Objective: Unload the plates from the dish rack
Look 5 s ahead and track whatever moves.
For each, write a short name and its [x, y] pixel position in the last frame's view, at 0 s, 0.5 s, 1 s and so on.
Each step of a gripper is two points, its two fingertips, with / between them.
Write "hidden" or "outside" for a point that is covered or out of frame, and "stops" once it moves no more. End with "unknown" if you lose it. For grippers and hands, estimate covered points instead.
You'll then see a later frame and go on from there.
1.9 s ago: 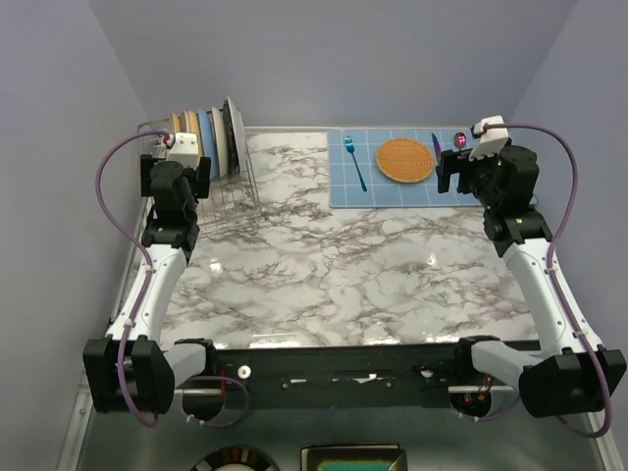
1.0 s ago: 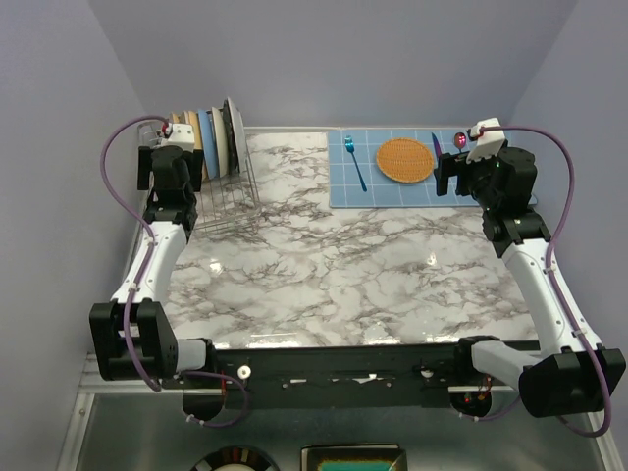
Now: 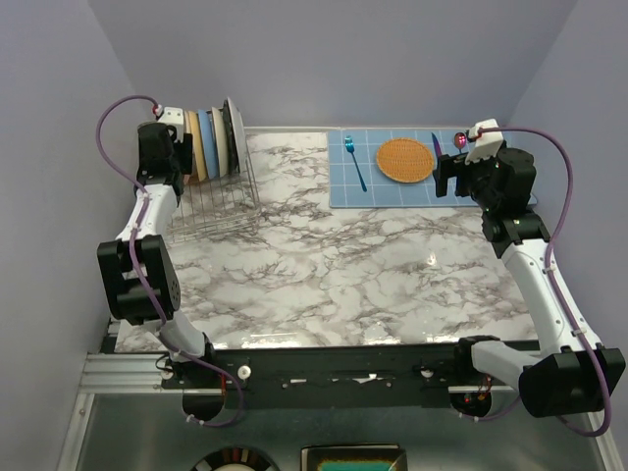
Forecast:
cream and yellow plate: [176, 149] [176, 149] [176, 149] [176, 149] [174, 147] [170, 129] [214, 151] [271, 182] [304, 197] [328, 230] [347, 242]
robot's left gripper: [152, 156]/[179, 157] [158, 156]/[181, 157] [168, 166]/[180, 166] [172, 168]/[176, 168] [170, 166]/[174, 167] [167, 152]/[171, 153] [225, 174]/[229, 177] [251, 215]/[254, 219] [276, 218]/[278, 222] [306, 249]/[307, 253] [329, 252]/[329, 255]
robot's right gripper: [436, 170]/[472, 160] [435, 172]/[471, 161] [434, 172]/[470, 161] [433, 172]/[469, 162] [431, 173]/[467, 162] [429, 176]/[463, 165] [423, 157]/[456, 144] [409, 151]/[437, 142] [415, 162]/[443, 156] [440, 154]/[468, 154] [438, 161]/[466, 161]

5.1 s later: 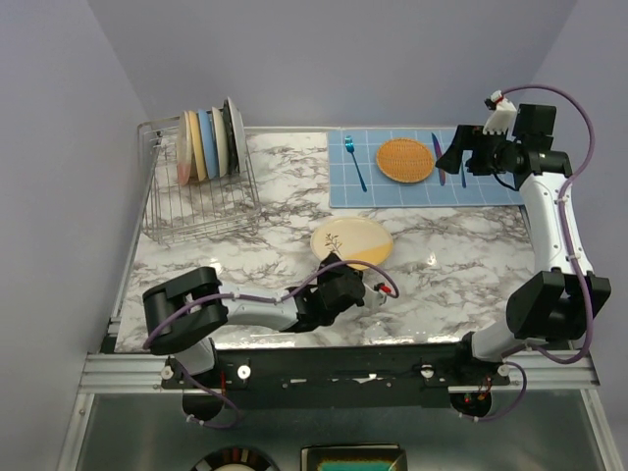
cream and yellow plate: [351, 243] [368, 250] [378, 254] [387, 258] [386, 260] [386, 261] [386, 264] [386, 265] [386, 266] [388, 268] [390, 270]
robot's left gripper: [334, 255]/[334, 258] [349, 260]/[349, 263] [363, 271]/[362, 274] [369, 272]/[368, 275] [367, 275]/[367, 278] [366, 278]/[366, 281] [366, 283]/[365, 286] [366, 284]/[365, 287] [367, 282]/[365, 291] [371, 286]/[369, 298] [376, 296]/[373, 310]
robot's right gripper: [438, 163]/[466, 163] [437, 168]/[464, 168] [435, 175]/[463, 174] [433, 181]/[460, 181] [434, 180]/[461, 179] [433, 180]/[459, 179] [429, 186]/[455, 184] stops

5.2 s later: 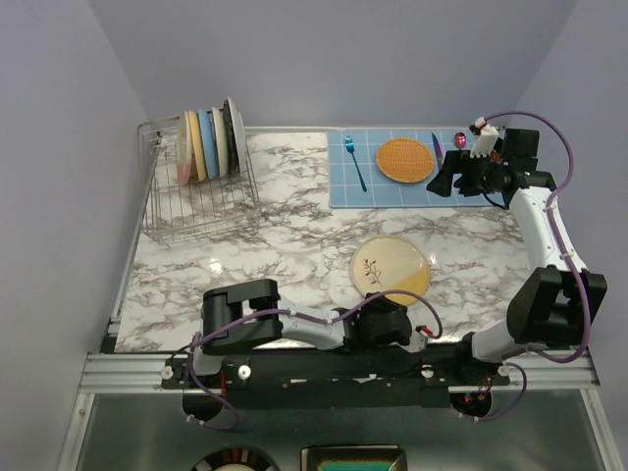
robot's left gripper: [378, 298]/[375, 312] [358, 295]/[355, 311] [317, 199]/[325, 216] [220, 157]/[236, 164] [186, 162]/[203, 166] [175, 173]/[191, 176] [177, 176]/[192, 179] [177, 165]/[192, 167] [180, 160]/[187, 161] stops
robot's right gripper: [428, 187]/[454, 184] [429, 187]/[454, 185] [429, 188]/[455, 186] [429, 188]/[455, 185] [428, 192]/[453, 189] [427, 193]/[452, 190] [427, 193]/[452, 190] [426, 194]/[450, 192] [425, 196]/[449, 193] stops

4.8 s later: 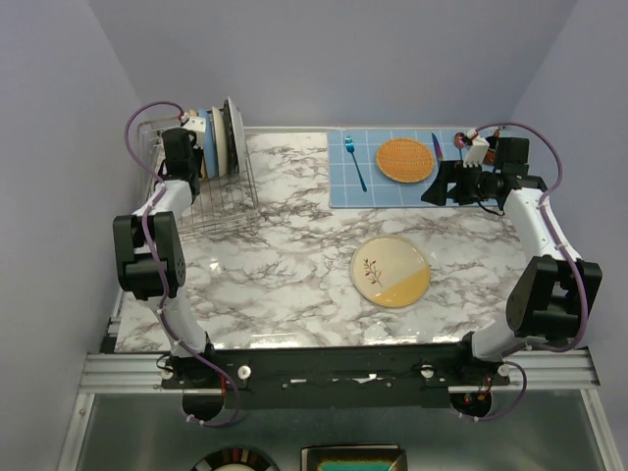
cream and pink plate: [186, 147] [188, 142] [193, 135] [259, 157] [308, 192] [337, 218] [365, 255] [374, 261] [384, 267] [391, 272] [394, 276]
robot's left gripper: [183, 161]/[187, 162] [178, 157]/[182, 158] [158, 131]/[163, 132] [250, 161]/[254, 164] [305, 197]/[307, 201] [338, 229]/[338, 232] [362, 266]/[361, 268] [375, 269]/[374, 272] [384, 279]/[383, 281] [387, 284]/[386, 286] [389, 287]/[388, 290]
robot's right gripper: [423, 197]/[446, 195] [422, 197]/[445, 195] [421, 197]/[444, 195] [423, 197]/[447, 196] [445, 173]/[474, 174] [471, 157]/[501, 163] [465, 168]/[495, 174] [460, 176]/[489, 181] [458, 178]/[486, 183] stops

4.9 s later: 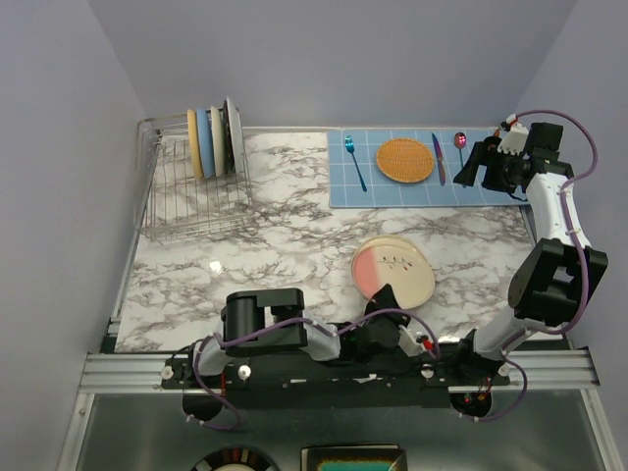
robot's left gripper: [389, 286]/[388, 289] [392, 288]/[391, 291] [394, 286]/[393, 289] [391, 286]/[389, 291] [389, 283]/[386, 294] [384, 283]/[381, 297] [384, 283]/[380, 297] [384, 280]/[378, 297] [382, 280]/[377, 299] [381, 284]/[375, 303] [380, 288]/[373, 307]

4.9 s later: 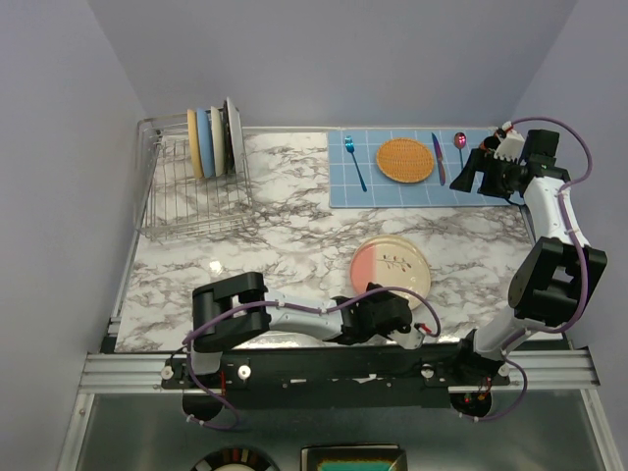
robot's left gripper: [380, 288]/[373, 307] [378, 285]/[371, 304] [378, 282]/[371, 301] [382, 280]/[376, 299] [380, 283]/[373, 303] [378, 284]/[371, 304] [378, 282]/[371, 302] [377, 281]/[370, 300] [375, 277]/[368, 298] [370, 275]/[364, 296] [349, 229]/[350, 260]
robot's right gripper: [452, 186]/[478, 191] [452, 186]/[477, 191] [452, 186]/[477, 191] [452, 186]/[477, 191] [452, 187]/[478, 192] [452, 187]/[478, 191] [452, 187]/[478, 192] [452, 186]/[477, 191] [452, 187]/[477, 191] [451, 188]/[476, 192] [426, 212]/[451, 207]

